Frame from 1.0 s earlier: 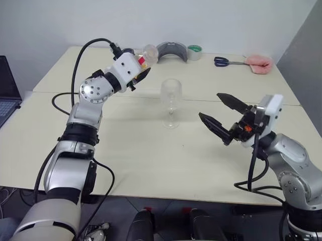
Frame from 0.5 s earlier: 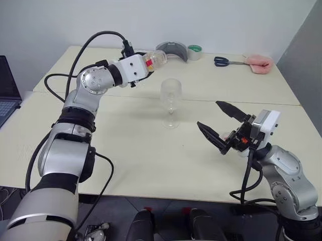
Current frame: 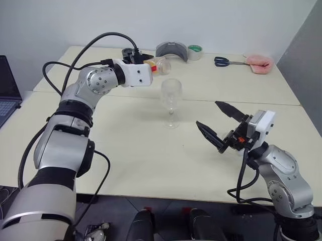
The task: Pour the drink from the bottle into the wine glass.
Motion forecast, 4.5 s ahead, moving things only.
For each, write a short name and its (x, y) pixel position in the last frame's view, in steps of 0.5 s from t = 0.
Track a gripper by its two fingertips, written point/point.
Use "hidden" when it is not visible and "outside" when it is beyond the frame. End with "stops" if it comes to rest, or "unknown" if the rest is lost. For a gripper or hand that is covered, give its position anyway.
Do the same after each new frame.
clear plastic juice bottle: (143, 67) (145, 64) (146, 62) (147, 60) (146, 58) (144, 57) (144, 55) (139, 60) (127, 73) (118, 88)
left gripper: (152, 74)/(154, 56) (151, 72)/(156, 54) (151, 70)/(157, 52) (150, 68)/(158, 51) (149, 66)/(157, 49) (148, 65)/(156, 49) (147, 64)/(155, 48) (144, 66)/(146, 53) (134, 74)/(124, 69) (126, 85)/(108, 85)
right gripper: (196, 121)/(215, 101) (196, 119)/(215, 100) (196, 119)/(215, 100) (196, 118)/(216, 99) (197, 117)/(216, 99) (196, 118)/(216, 99) (197, 118)/(215, 99) (197, 123)/(215, 104) (198, 135)/(213, 114) (198, 144)/(211, 120)

